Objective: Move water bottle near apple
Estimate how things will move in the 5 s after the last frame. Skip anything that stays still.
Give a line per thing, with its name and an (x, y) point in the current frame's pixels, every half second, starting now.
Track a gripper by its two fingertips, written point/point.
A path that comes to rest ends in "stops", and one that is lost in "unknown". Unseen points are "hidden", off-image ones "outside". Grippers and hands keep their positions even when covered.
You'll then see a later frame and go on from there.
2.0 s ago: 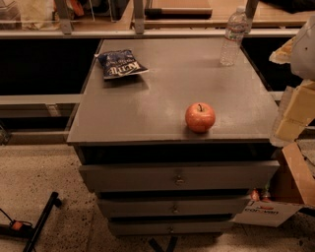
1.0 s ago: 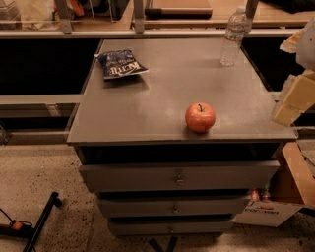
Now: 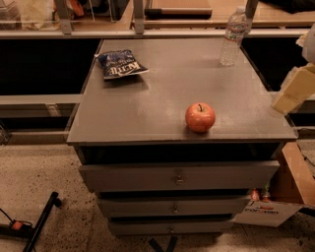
robot gripper: (273, 112)/(297, 42) (271, 95)/(308, 30) (267, 91)/(306, 26) (264, 84)/(306, 22) (263, 70)/(310, 16) (262, 55)/(313, 9) (251, 49)/(299, 8) (241, 49)/(285, 15) (230, 49)/(272, 22) (227, 49)/(268, 23) (225, 47)/(259, 25)

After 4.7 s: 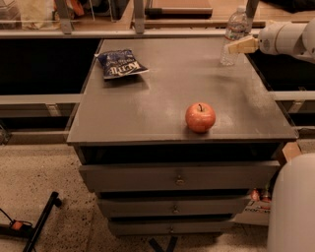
clear plastic water bottle: (233, 37) (233, 37) (233, 37) (234, 37) (238, 37) (241, 36) (234, 45) (223, 56) (218, 59) (217, 63) (216, 66)
robot gripper: (226, 49)/(267, 23) (224, 46)/(255, 26) (222, 43)/(243, 28) (222, 41)/(237, 29) (227, 40)/(241, 29) (230, 40)/(244, 29) (223, 49)/(237, 37) (213, 61)/(226, 47) (207, 65)/(221, 50) (206, 70)/(220, 54) (205, 73)/(219, 56)

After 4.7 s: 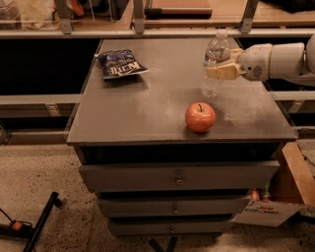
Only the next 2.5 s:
clear plastic water bottle: (216, 64) (215, 67) (215, 69) (214, 70) stops
robot gripper: (206, 72)/(219, 55) (205, 74)/(218, 57) (205, 76)/(218, 58) (204, 79)/(217, 60) stops

